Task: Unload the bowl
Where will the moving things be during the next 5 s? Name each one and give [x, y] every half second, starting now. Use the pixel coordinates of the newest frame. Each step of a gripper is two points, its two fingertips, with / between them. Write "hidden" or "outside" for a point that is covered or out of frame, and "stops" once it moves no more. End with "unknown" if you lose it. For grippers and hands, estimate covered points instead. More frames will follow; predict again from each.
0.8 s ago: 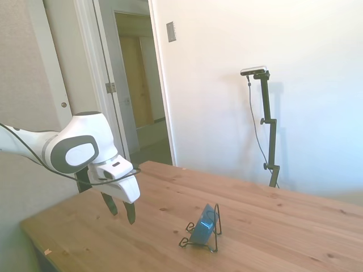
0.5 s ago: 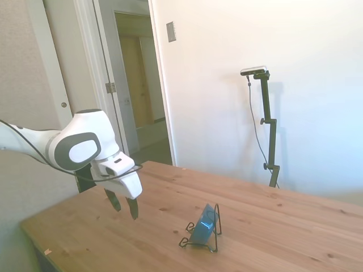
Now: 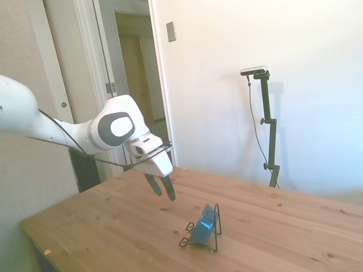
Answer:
blue bowl: [204, 226] [204, 226] [204, 226] [204, 226] [204, 226] [204, 226] [204, 225] [203, 224] [198, 219] [179, 210] [141, 195]
gripper: [172, 198]/[160, 194] [188, 198]/[176, 196] [194, 207]/[181, 207] [204, 216]/[191, 216] [210, 223]/[197, 222] [210, 220]/[202, 220] [209, 221]/[205, 221] [206, 223]/[206, 223] [199, 224]/[199, 224] [189, 209]/[189, 209] [145, 199]/[145, 199]

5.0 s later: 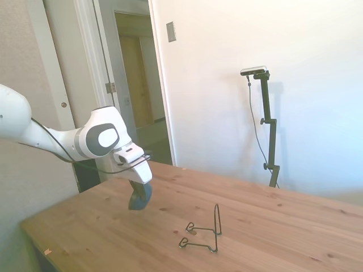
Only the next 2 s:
blue bowl: [141, 195] [142, 206] [144, 216] [148, 218] [149, 218]
gripper: [145, 199]/[145, 199] [140, 215]/[140, 215] [154, 223]/[154, 223] [159, 223]/[159, 223] [163, 216]/[155, 210]

